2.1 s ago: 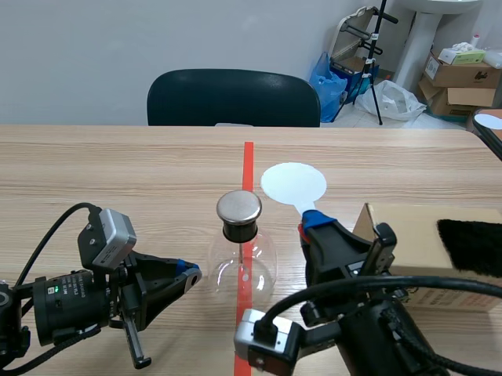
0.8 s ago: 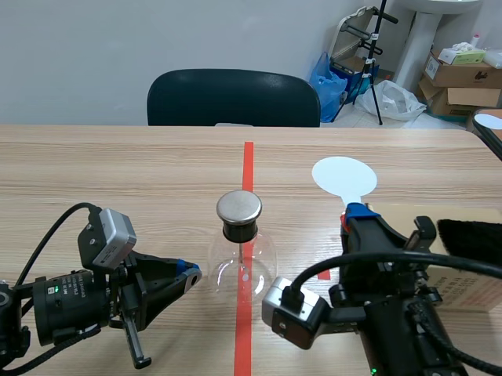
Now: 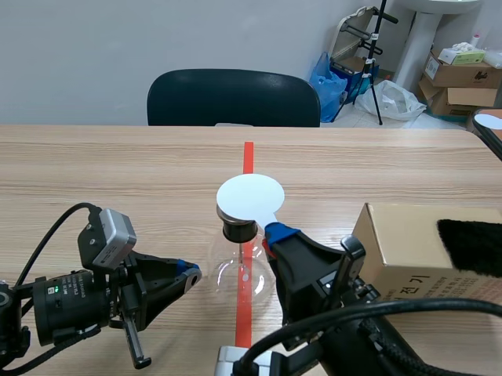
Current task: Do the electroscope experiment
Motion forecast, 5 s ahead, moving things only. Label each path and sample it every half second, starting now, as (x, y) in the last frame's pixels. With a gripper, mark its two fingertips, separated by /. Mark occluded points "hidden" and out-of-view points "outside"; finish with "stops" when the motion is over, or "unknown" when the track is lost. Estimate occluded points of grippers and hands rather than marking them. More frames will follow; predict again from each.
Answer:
white round paddle with red-taped handle: (255, 208) (256, 207) (257, 206) (265, 205) (305, 198) (345, 192) (345, 189) (290, 197) (257, 207) (251, 209) (251, 209)
robot's right gripper: (273, 241)/(273, 240) (269, 243)/(269, 242) (269, 243)/(269, 242) (287, 235)/(287, 234) (351, 219)/(351, 218) (378, 218)/(378, 217) (353, 219)/(354, 218) (297, 230)/(298, 229) (270, 242)/(270, 241) stops

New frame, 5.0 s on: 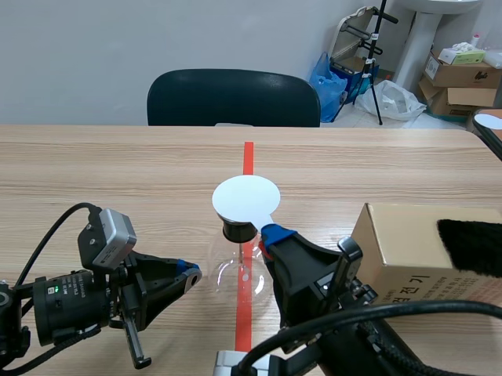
white round paddle with red-taped handle: (251, 209) (278, 199) (338, 189) (360, 188) stops
robot's right gripper: (270, 242)/(270, 241) (294, 232)/(294, 231) (347, 219)/(348, 218) (367, 218)/(367, 217) stops

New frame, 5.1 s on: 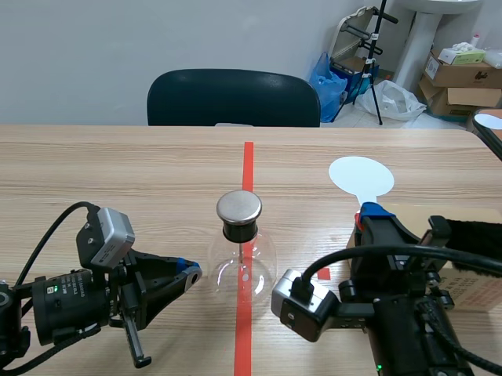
white round paddle with red-taped handle: (363, 188) (363, 187) (362, 186) (398, 190) (435, 219) (430, 241) (422, 248) (417, 249) stops
robot's left gripper: (201, 272)/(201, 272) (201, 272)/(201, 272) (201, 272)/(201, 272) (197, 272)/(197, 272) (122, 285)/(134, 362) (91, 269)/(120, 367) (92, 291)/outside (84, 287)/outside (87, 279)/outside stops
robot's right gripper: (366, 218)/(367, 217) (366, 218)/(367, 217) (365, 216)/(366, 215) (405, 222)/(406, 221) (448, 249)/(449, 248) (446, 268)/(447, 267) (423, 276)/(423, 275) (425, 284)/(432, 274) (410, 304)/(453, 249) stops

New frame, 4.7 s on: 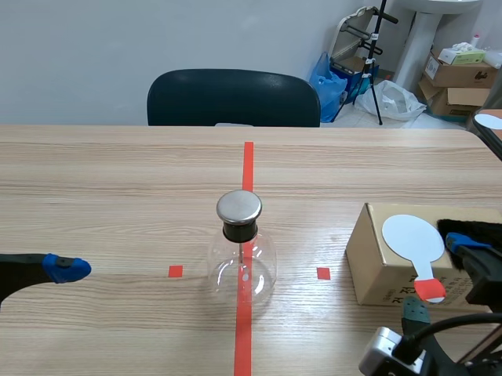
robot's left gripper: (88, 278)/outside (88, 278)/outside (88, 278)/outside (88, 278)/outside (88, 278)/outside (88, 279)/outside (88, 279)/outside (86, 276)/outside (82, 274)/outside (81, 241)/outside (114, 179)/(176, 271)
robot's right gripper: (410, 304)/(453, 249) (410, 304)/(453, 249) (410, 304)/(453, 249) (410, 304)/(453, 249) (410, 304)/(453, 249) (410, 304)/(453, 249) (410, 304)/(453, 249) (410, 304)/(452, 249) (419, 309)/(462, 253) (445, 322)/outside (438, 225)/outside

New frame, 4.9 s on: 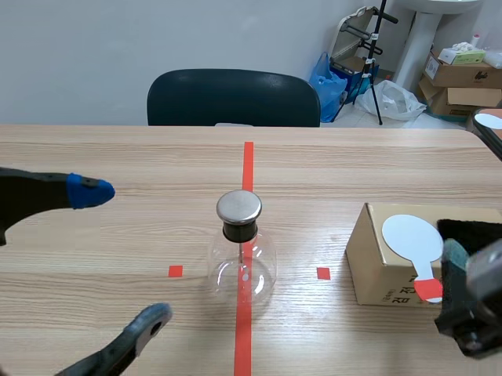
robot's left gripper: (114, 200)/(164, 304) (97, 140)/(186, 188) (103, 139)/(192, 185) (103, 139)/(192, 186) (105, 140)/(194, 200) stops
robot's right gripper: (452, 252)/outside (361, 215)/(456, 134) (370, 241)/(443, 150) (389, 234)/(466, 148) (396, 247)/(470, 167) (399, 254)/(471, 175) (399, 254)/(471, 174) (397, 247)/(471, 167) stops

